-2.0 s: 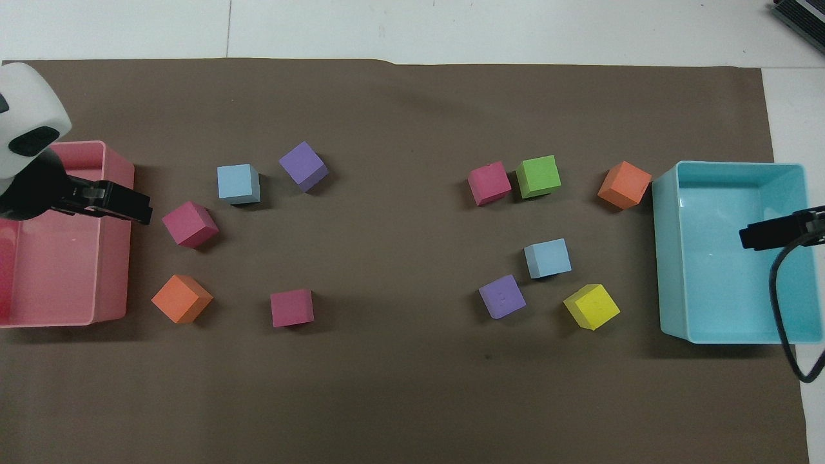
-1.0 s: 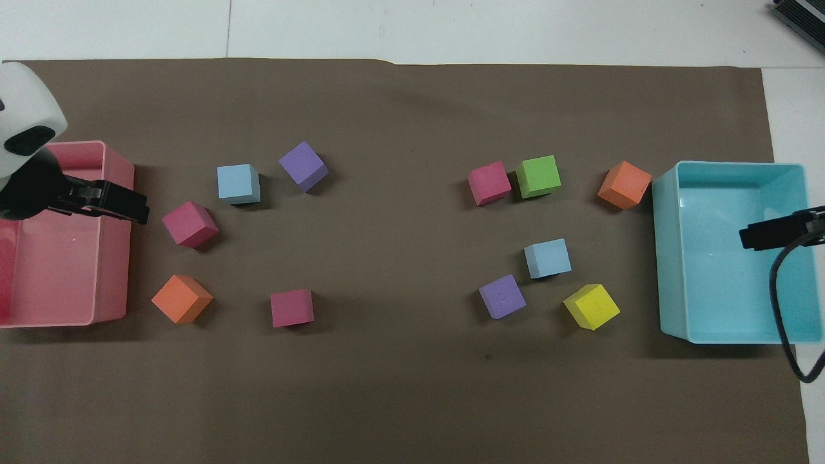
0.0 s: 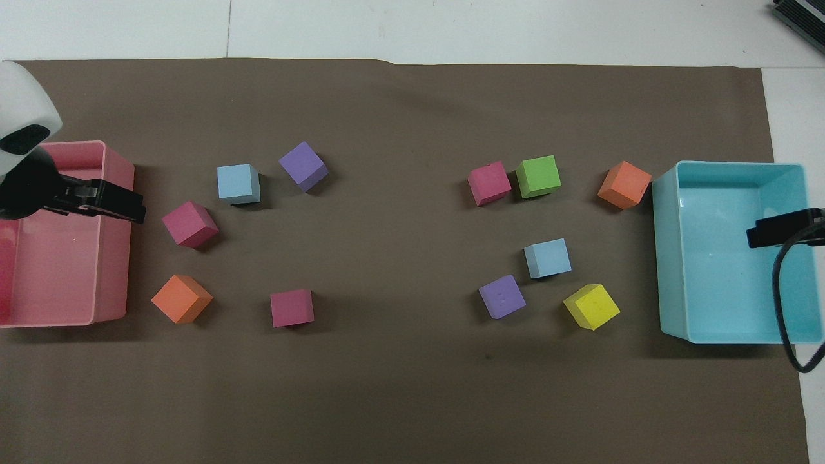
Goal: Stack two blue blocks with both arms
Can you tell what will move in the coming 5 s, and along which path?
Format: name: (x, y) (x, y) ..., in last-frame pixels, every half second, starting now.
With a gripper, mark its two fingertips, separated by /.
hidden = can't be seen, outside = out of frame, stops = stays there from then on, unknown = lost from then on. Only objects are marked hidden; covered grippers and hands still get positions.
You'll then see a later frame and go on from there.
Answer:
robot's left gripper: (135, 213)/(64, 206) (139, 214)/(69, 206) (105, 210)/(34, 207) stops
robot's right gripper: outside/(756, 238) outside/(753, 240) (748, 229)/(682, 238) (657, 223)/(602, 235) (606, 226)/(559, 241) (586, 239)/(544, 256) (575, 248)/(535, 266) (572, 251)/(533, 270) (570, 254)/(532, 272) (563, 257)/(534, 271) (562, 250)/(537, 261)

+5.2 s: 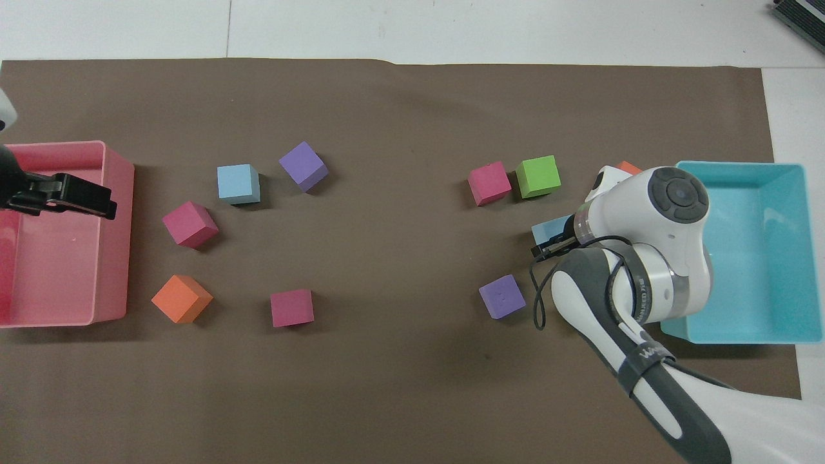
light blue block: (554, 236) (547, 217) (478, 210) hidden hidden hidden hidden hidden hidden (400, 235) (400, 235)
robot's right gripper: (567, 239)/(542, 249) (565, 224)/(537, 231) (487, 218)/(459, 224) (437, 224)/(409, 229) (413, 231)/(386, 236) (410, 233)/(383, 238) (412, 237)/(386, 243) (412, 240)/(386, 245) (419, 236)/(375, 244) (421, 228)/(374, 237) (425, 220)/(377, 220)

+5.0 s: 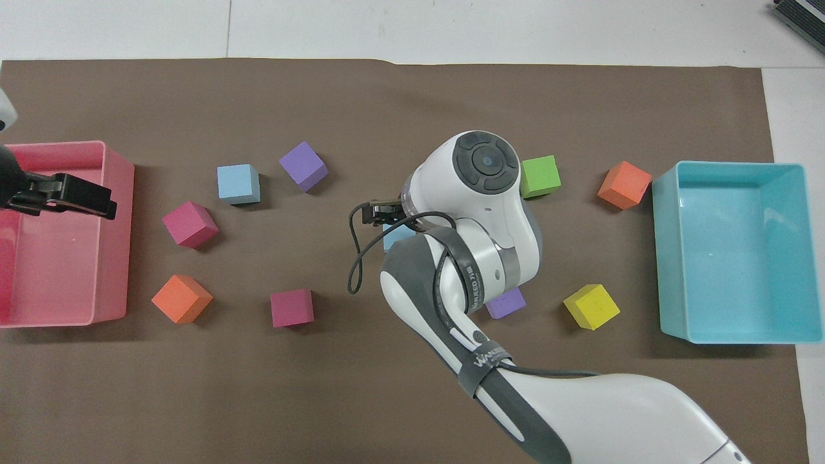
robot's right gripper: (426, 219)/(377, 219) (452, 194)/(412, 189) (443, 196)/(428, 193) (438, 214)/(438, 214) (438, 224)/(437, 224) (435, 234)/(435, 234) stops

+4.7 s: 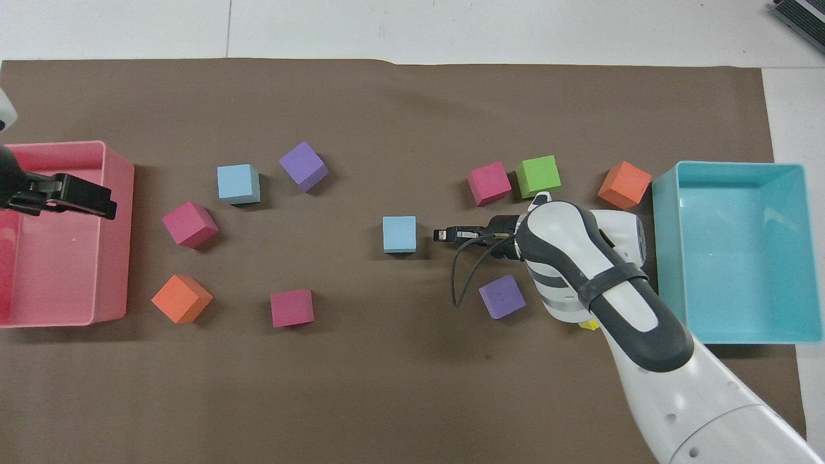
robot's left gripper: (106, 210)/(34, 207) (106, 210)/(34, 207) (106, 210)/(34, 207) (106, 210)/(34, 207) (93, 208)/(20, 206) (105, 216)/(31, 212) (233, 229)/(172, 220) (284, 226)/(234, 219) (253, 189)/(205, 185) (252, 171)/(204, 168) (255, 174)/(209, 171)

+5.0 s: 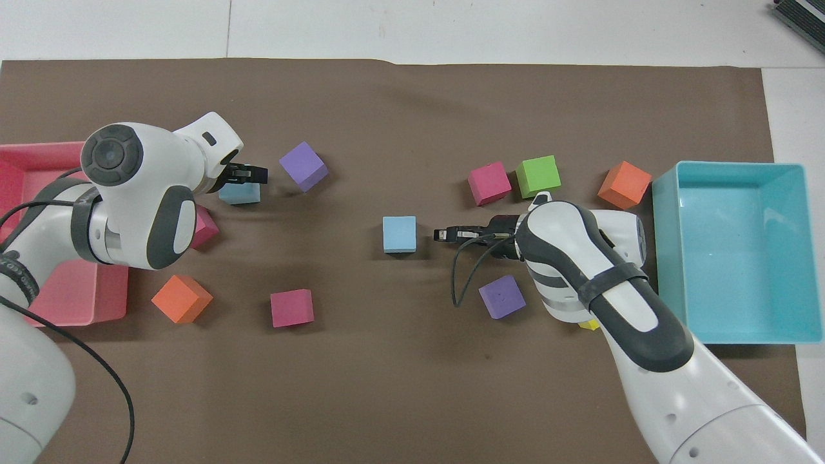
light blue block: (239, 184) (241, 183) (253, 179) (329, 200) (385, 217) (398, 223) stops
robot's left gripper: (255, 175)/(210, 172) (251, 176)/(224, 174) (260, 171)/(230, 167) (349, 190)/(318, 186) (390, 213)/(360, 209) (401, 216)/(372, 213) (404, 214)/(376, 210) (407, 216)/(379, 213) (414, 220)/(380, 216) (414, 209)/(365, 206) (338, 199)/(279, 193)

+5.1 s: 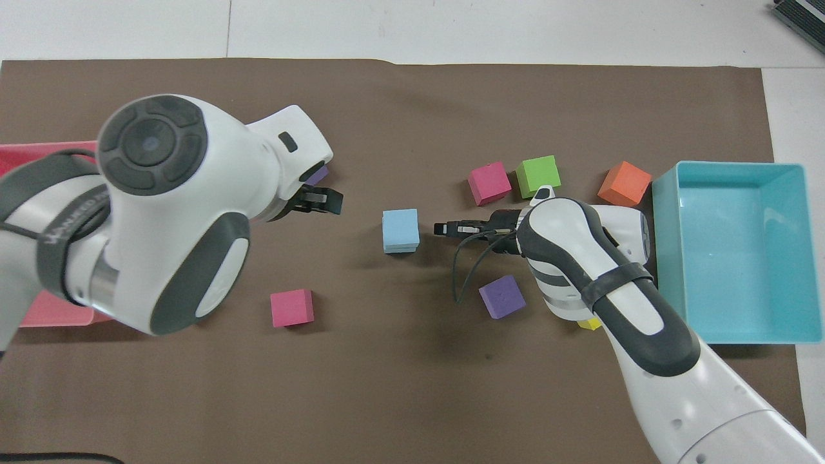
robot's left gripper: (314, 203)/(253, 195) (174, 221)/(106, 202) (148, 245)/(79, 225) (150, 247)/(81, 229) (114, 242)/(44, 229) stops
robot's right gripper: (436, 228)/(436, 228) (459, 218)/(443, 220) (502, 212)/(465, 219) (556, 213)/(511, 218) (609, 211)/(556, 212) (712, 219)/(651, 212) (781, 229)/(713, 224) (794, 227)/(722, 224) (800, 226)/(726, 223) (796, 223)/(719, 224) outside/(753, 246)

